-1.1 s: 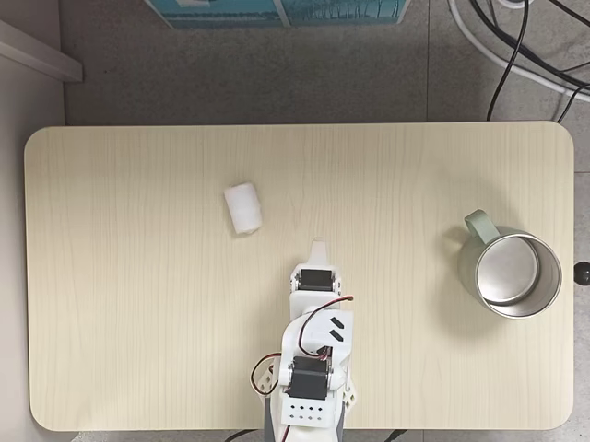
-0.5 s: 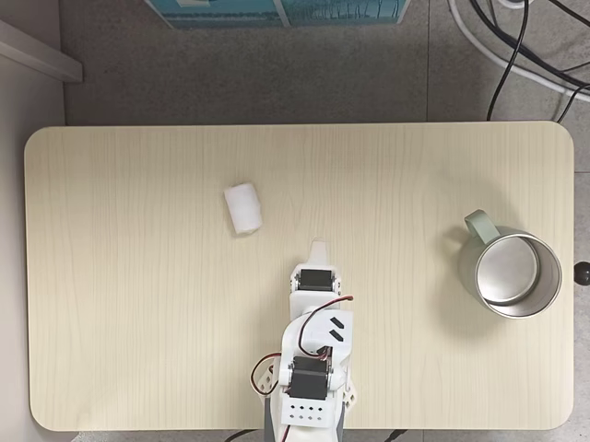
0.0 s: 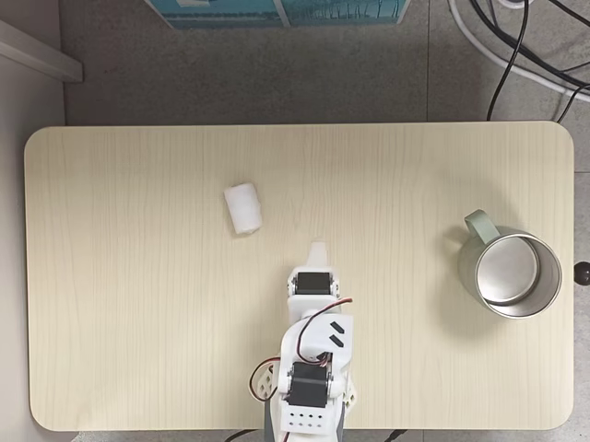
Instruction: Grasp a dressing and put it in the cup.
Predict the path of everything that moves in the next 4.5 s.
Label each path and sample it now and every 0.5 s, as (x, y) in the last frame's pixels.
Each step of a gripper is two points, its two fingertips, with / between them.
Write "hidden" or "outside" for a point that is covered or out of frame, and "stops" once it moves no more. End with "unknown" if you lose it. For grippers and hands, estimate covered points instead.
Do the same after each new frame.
white gauze roll: (243, 208) hidden hidden hidden hidden (284, 251) (388, 263) (471, 265) (502, 267) (498, 271)
white robot gripper: (316, 245)/(318, 241) (285, 234)/(301, 229) (254, 223)/(284, 218) (230, 214)/(269, 208) (235, 221)/(263, 215) (277, 256)/(301, 246) (390, 267)/(405, 252) (475, 271)/(492, 259) (513, 276)/(538, 262) (520, 281)/(558, 263)

